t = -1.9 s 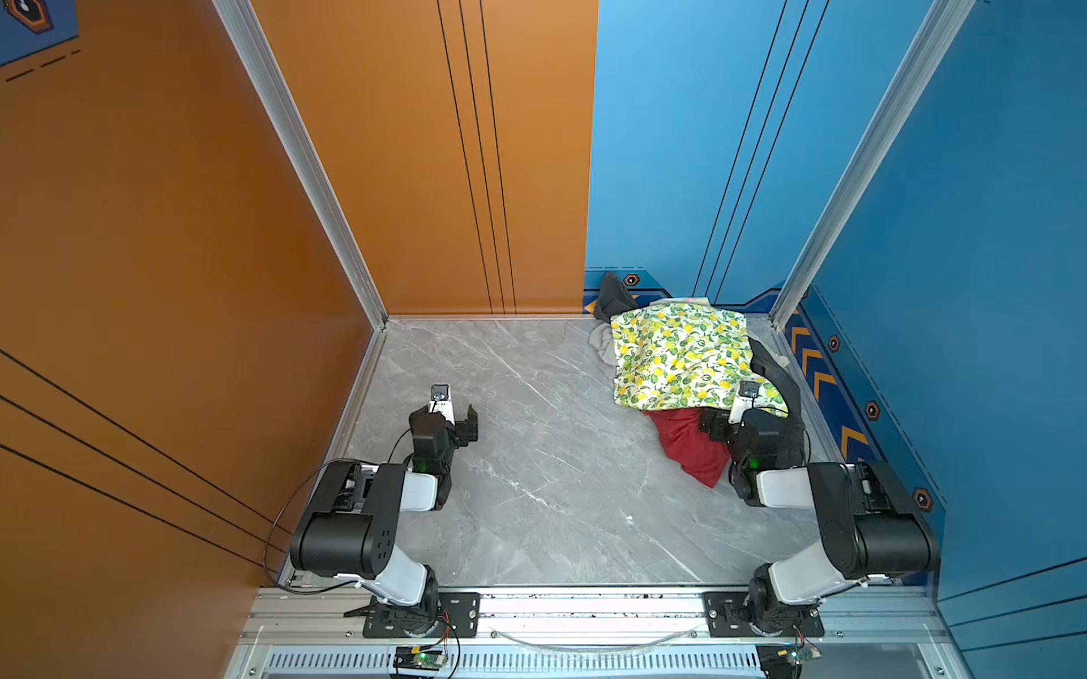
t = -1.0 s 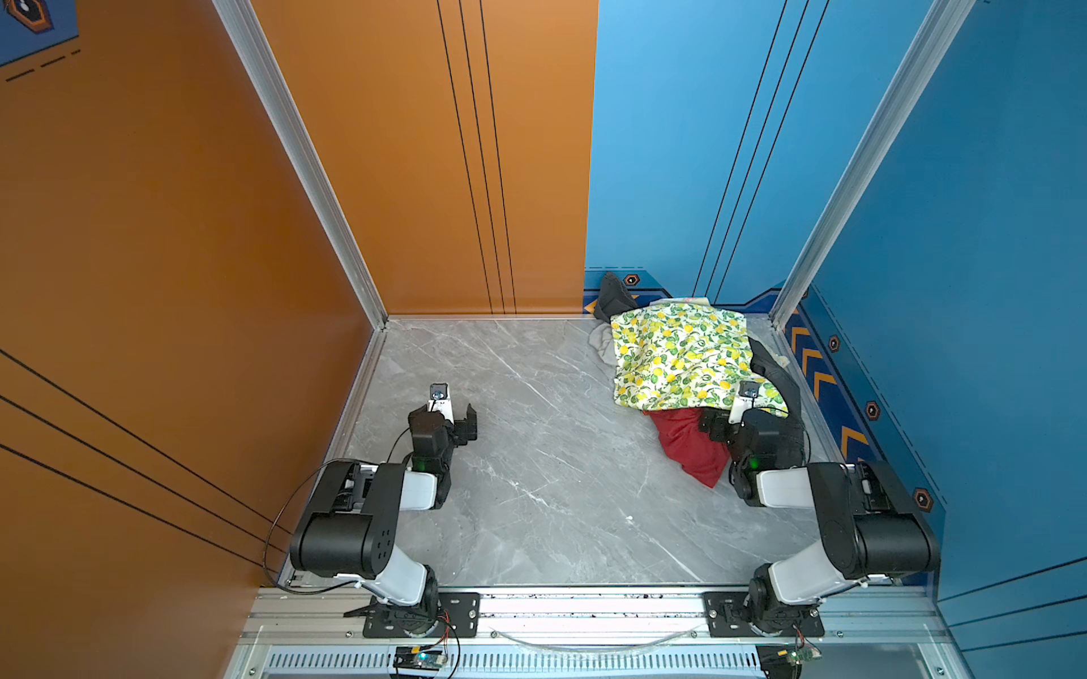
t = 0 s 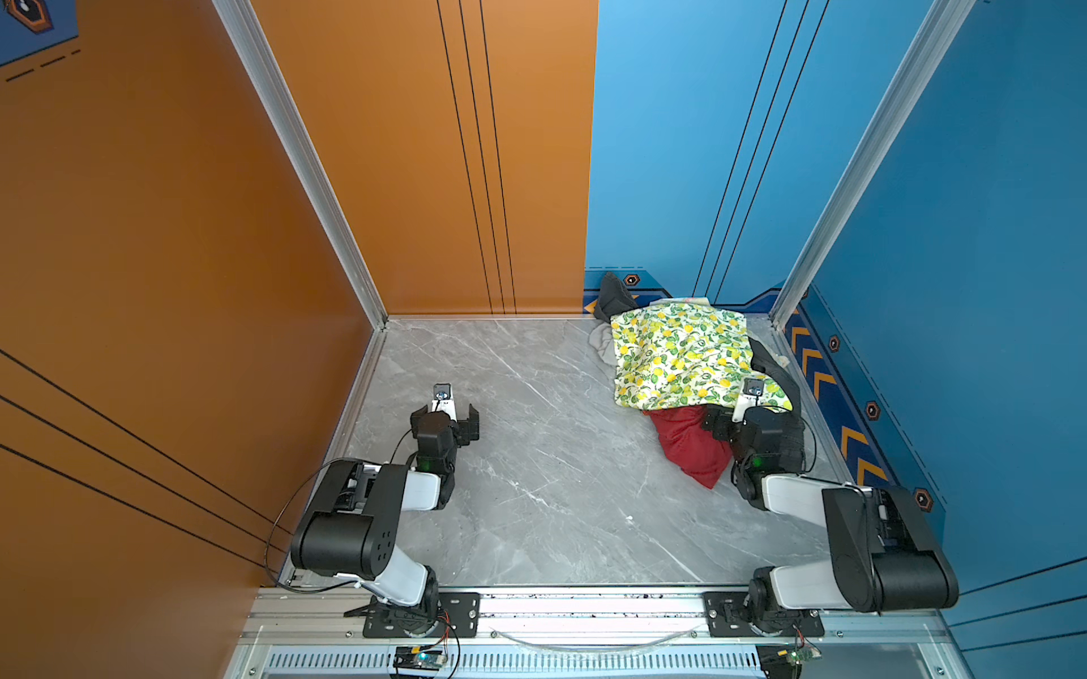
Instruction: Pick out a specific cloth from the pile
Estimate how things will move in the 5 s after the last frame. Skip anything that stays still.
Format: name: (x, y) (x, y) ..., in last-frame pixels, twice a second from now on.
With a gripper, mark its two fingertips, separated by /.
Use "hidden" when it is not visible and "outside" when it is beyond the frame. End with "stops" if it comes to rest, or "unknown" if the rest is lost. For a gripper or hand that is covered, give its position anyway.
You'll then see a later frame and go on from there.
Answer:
red cloth: (696, 431) (696, 431) (696, 431) (696, 431) (696, 431) (698, 430) (689, 424) (675, 402) (665, 375) (613, 360) (572, 363)
robot's left gripper: (429, 408)/(470, 407) (442, 376)/(483, 378) (503, 387)/(543, 397) (557, 413)/(595, 430) (574, 424)/(608, 442) (565, 414)/(597, 428) (560, 410)/(592, 423) (559, 409)/(591, 422) (556, 406)/(588, 418) (539, 390)/(573, 402) (521, 366)/(562, 381)
robot's right gripper: (711, 400)/(755, 406) (734, 392)/(779, 408) (726, 410)/(772, 429) (703, 425)/(747, 437) (683, 444)/(722, 450) (668, 447)/(698, 450) (679, 435)/(680, 435) (691, 379)/(692, 379) (700, 320)/(702, 321) (635, 291)/(637, 291) (576, 302)/(577, 302)

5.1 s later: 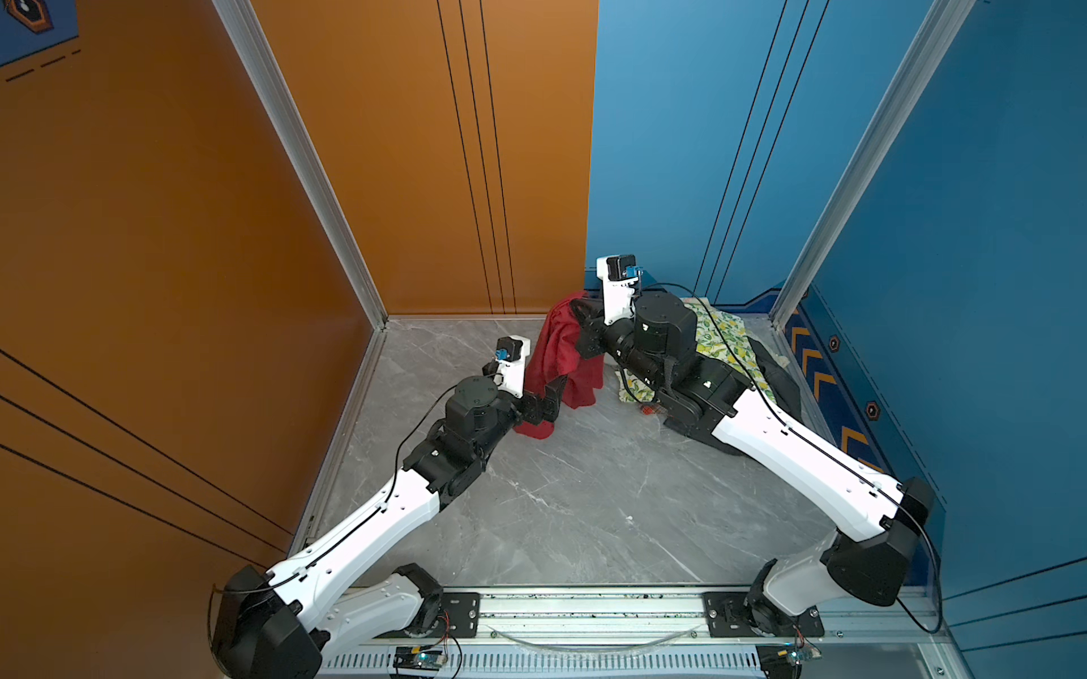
red cloth: (560, 363) (572, 359) (560, 347) (530, 349) (475, 341) (409, 336) (417, 379) (426, 396) stops
robot's left gripper: (524, 360)/(566, 376) (567, 324)/(569, 324) (556, 305)/(558, 305) (524, 296)/(526, 297) (463, 288)/(466, 288) (383, 294)/(384, 293) (390, 367)/(391, 366) (404, 390)/(406, 388) (413, 401)/(414, 399) (398, 393)/(422, 376) (400, 364)/(440, 344)
robot's right gripper: (573, 301)/(575, 300) (593, 302)/(594, 302) (591, 325)/(614, 319) (605, 359)/(646, 338) (596, 412)/(632, 384) (576, 442)/(608, 408) (572, 440)/(604, 407) (577, 439)/(611, 408) (587, 432)/(622, 405) (609, 411)/(648, 392) (644, 384)/(688, 373)

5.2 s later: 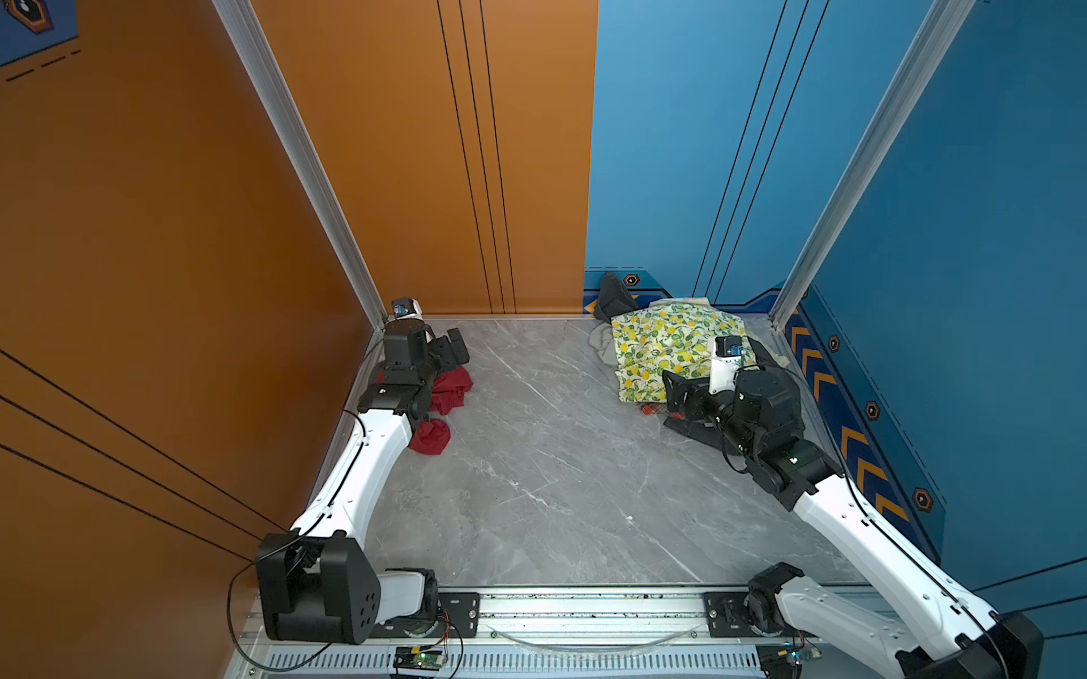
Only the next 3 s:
robot's left gripper: (415, 347)/(458, 334) (424, 369)/(468, 364) (414, 408)/(456, 401) (413, 405)/(455, 399) (415, 404)/(457, 398) (419, 407)/(460, 403) (427, 409)/(468, 408)
robot's right gripper: (664, 373)/(710, 367) (706, 385)/(754, 389) (713, 403)/(759, 410) (709, 408)/(754, 413) (709, 407)/(753, 413) stops

